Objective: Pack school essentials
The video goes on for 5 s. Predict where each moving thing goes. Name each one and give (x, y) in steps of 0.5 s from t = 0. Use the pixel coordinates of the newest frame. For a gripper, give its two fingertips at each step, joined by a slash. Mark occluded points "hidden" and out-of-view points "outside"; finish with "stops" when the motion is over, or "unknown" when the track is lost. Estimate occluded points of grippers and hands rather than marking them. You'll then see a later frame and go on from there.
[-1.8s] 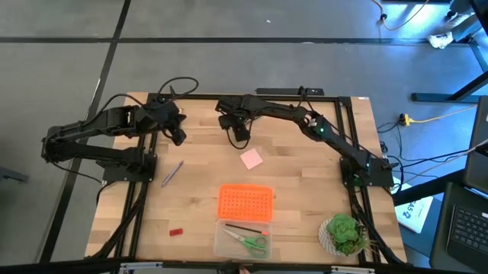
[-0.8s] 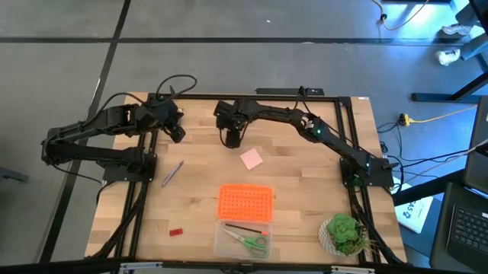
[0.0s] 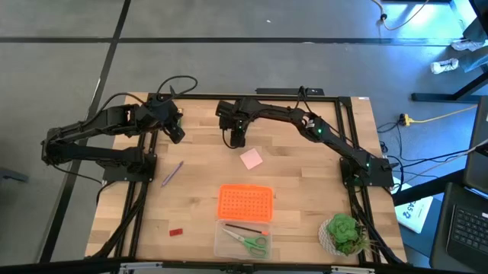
robot's right gripper: (236, 135)/(237, 129) (234, 131)/(233, 126) (233, 130)/(232, 125) (233, 134)/(233, 129) (234, 131)/(234, 126) (232, 130)/(233, 124) (237, 120)/(239, 115) (248, 115)/(252, 111) (251, 122)/(255, 118) stops

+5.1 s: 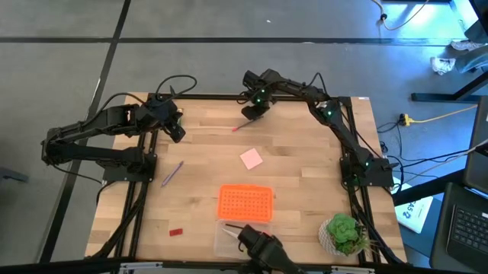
robot's right gripper: (254, 119)/(258, 117) (257, 123)/(262, 120) (261, 127)/(265, 124) (261, 129)/(264, 127) (257, 119)/(260, 116) (251, 124)/(252, 119) (230, 129)/(229, 123) (231, 131)/(232, 125) (233, 129)/(234, 123) (234, 137)/(235, 132) (237, 121)/(241, 116)

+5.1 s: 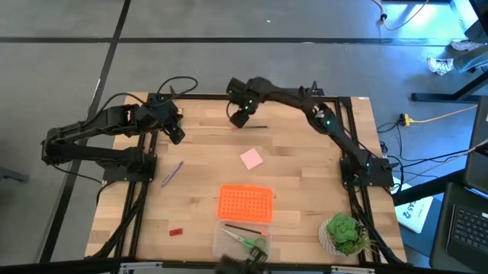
dark pencil with pink eraser: (249, 127) (249, 127) (249, 127) (248, 130) (246, 135) stops
robot's right gripper: (243, 118)/(246, 114) (251, 124)/(256, 121) (252, 127)/(256, 124) (251, 134)/(255, 130) (248, 143)/(252, 139) (241, 134)/(245, 130) (231, 128)/(235, 124) (230, 129)/(234, 125) stops

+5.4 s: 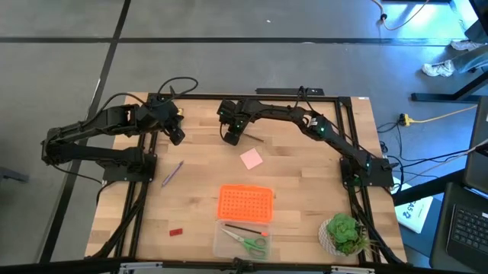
dark pencil with pink eraser: (247, 135) (248, 134) (248, 134) (249, 135) (251, 135) (253, 145) (254, 171) (254, 178) (253, 188) (250, 208) (247, 221)
robot's left gripper: (183, 118)/(183, 118) (183, 118)/(183, 118) (183, 118)/(183, 118) (183, 118)/(183, 118) (185, 122)/(185, 122) (189, 135)/(189, 135) (190, 150)/(190, 150) (189, 161)/(189, 161) (195, 165)/(195, 165) (187, 181)/(187, 181) (181, 191)/(181, 191)
robot's right gripper: (234, 130)/(235, 129) (234, 131)/(234, 130) (233, 126)/(234, 125) (234, 130)/(235, 129) (233, 131)/(233, 129) (233, 139)/(234, 137) (232, 164)/(233, 162) (232, 172)/(233, 171) (233, 180)/(233, 178) (232, 203)/(232, 201) (223, 215)/(223, 213)

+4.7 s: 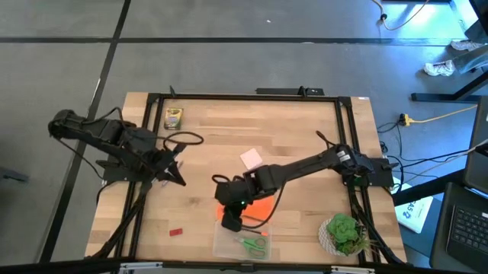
dark pencil with pink eraser: (248, 218) (246, 223) (247, 227) (247, 231) (244, 231) stops
robot's left gripper: (184, 186)/(184, 186) (181, 191)/(181, 191) (182, 190)/(182, 190) (182, 190)/(182, 190) (182, 190)/(182, 190) (182, 190)/(182, 190) (182, 190)/(182, 190) (182, 190)/(182, 190) (182, 190)/(182, 190) (182, 188)/(182, 188) (175, 172)/(175, 172)
robot's right gripper: (224, 211)/(225, 209) (225, 216)/(226, 214) (225, 219)/(225, 217) (231, 226)/(231, 224) (224, 227)/(225, 225) (225, 226)/(225, 224) (226, 226)/(226, 224) (226, 225)/(226, 223) (226, 226)/(226, 222) (224, 222)/(224, 218) (223, 201)/(224, 196)

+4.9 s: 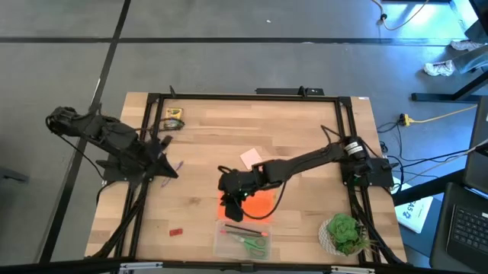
robot's left gripper: (177, 177)/(177, 177) (172, 164)/(172, 164) (167, 162)/(167, 162) (174, 166)/(174, 166) (173, 165)/(174, 166) (174, 157)/(177, 158) (173, 160)/(176, 161) (175, 159)/(178, 160) (175, 160)/(178, 161) (175, 162)/(177, 164) (172, 162)/(180, 167)
robot's right gripper: (220, 204)/(221, 200) (239, 177)/(240, 172) (241, 165)/(242, 161) (245, 166)/(246, 162) (245, 167)/(245, 162) (244, 166)/(244, 162) (243, 165)/(242, 160) stops

